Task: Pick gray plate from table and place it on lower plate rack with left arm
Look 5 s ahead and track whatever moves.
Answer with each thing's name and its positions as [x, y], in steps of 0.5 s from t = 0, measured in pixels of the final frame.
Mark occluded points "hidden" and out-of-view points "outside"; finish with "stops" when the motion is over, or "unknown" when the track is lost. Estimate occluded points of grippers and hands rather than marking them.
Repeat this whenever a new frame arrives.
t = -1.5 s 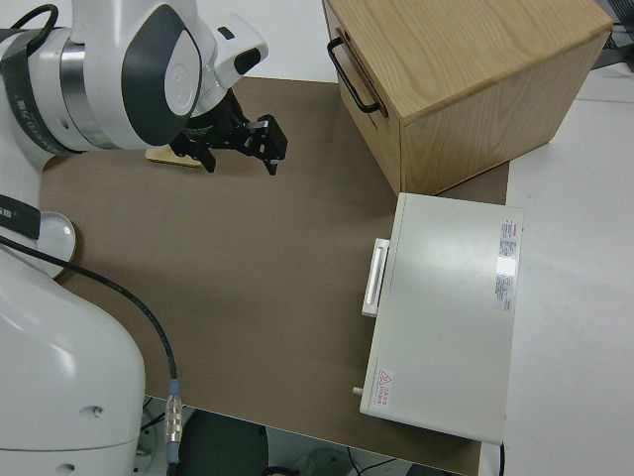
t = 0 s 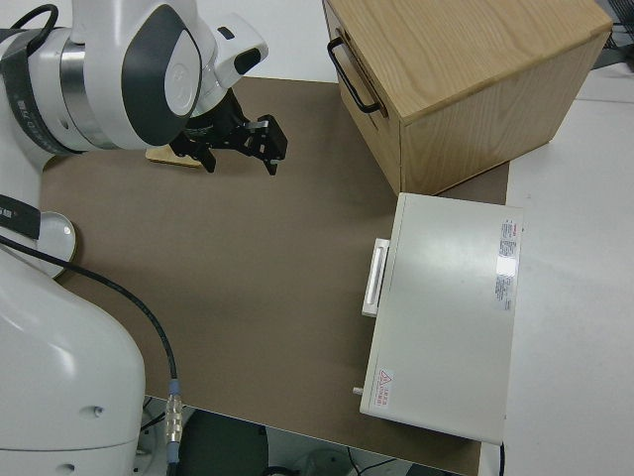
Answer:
gray plate: [42, 247] [42, 247] [42, 247] [41, 247] [41, 246] [41, 246] [41, 246] [42, 245] [39, 238] [30, 222] hidden

